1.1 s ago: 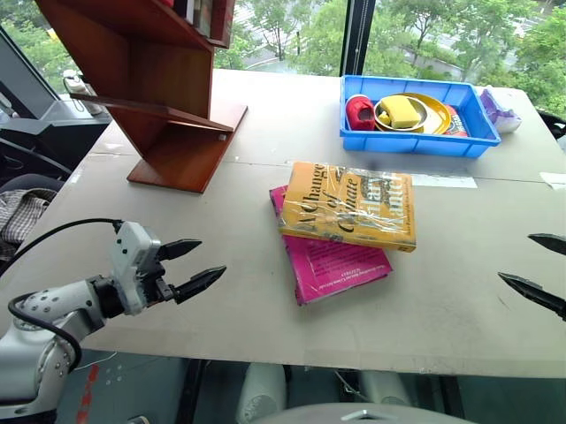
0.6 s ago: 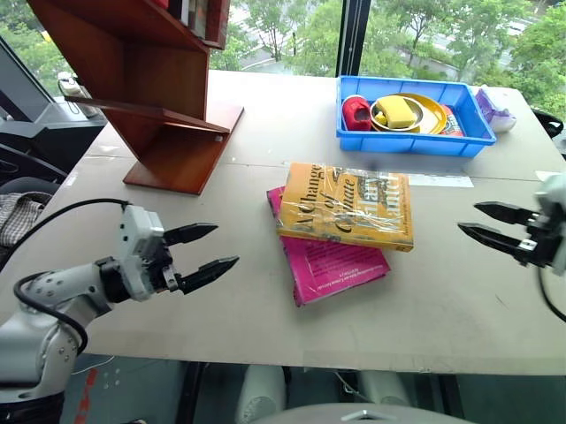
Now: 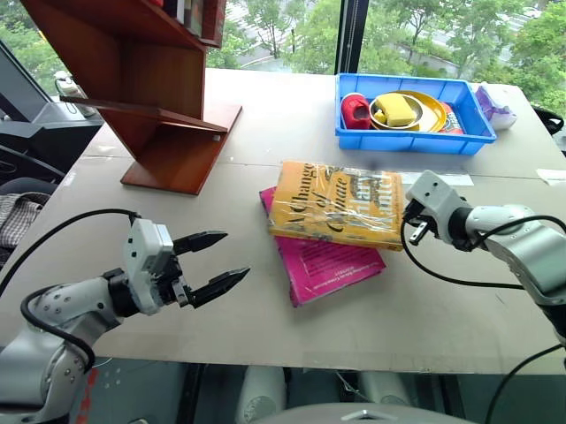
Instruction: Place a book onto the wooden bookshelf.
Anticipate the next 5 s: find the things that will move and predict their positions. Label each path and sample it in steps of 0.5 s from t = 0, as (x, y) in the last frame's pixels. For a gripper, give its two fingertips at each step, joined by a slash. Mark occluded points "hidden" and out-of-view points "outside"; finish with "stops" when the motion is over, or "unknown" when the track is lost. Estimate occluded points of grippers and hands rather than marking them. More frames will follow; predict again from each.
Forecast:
yellow hardcover book: (339, 204) (280, 210) (262, 213) (262, 213) (255, 213) (247, 213) (242, 213) (248, 211) (261, 188) (277, 89) (218, 49)
pink book: (320, 232) (279, 225) stops
left gripper: (227, 233)/(250, 268) (214, 261)/(238, 293) (208, 268)/(233, 299) (204, 276)/(231, 307) (207, 273)/(226, 292) (213, 268)/(220, 276) (221, 250)/(222, 263) (221, 223)/(230, 245) (244, 200)/(245, 218) (264, 105)/(256, 120) (190, 41)/(187, 66)
right gripper: (387, 210)/(382, 223) (327, 208)/(323, 221) (313, 205)/(310, 216) (315, 207)/(311, 218) (328, 208)/(324, 225) (343, 209)/(339, 233) (377, 198)/(379, 260) (365, 180)/(370, 255) (358, 157)/(357, 231) (404, 85)/(391, 153) (441, 85)/(421, 145)

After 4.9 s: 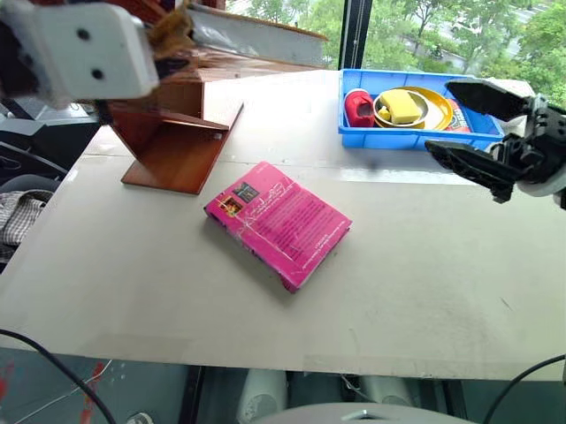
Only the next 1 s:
yellow hardcover book: (232, 42) (164, 76) (149, 98)
left gripper: (199, 37)/(196, 62) (152, 55)/(150, 81) (133, 78)/(131, 106)
right gripper: (445, 84)/(424, 143) (428, 89)/(409, 150) (434, 93)/(411, 157)

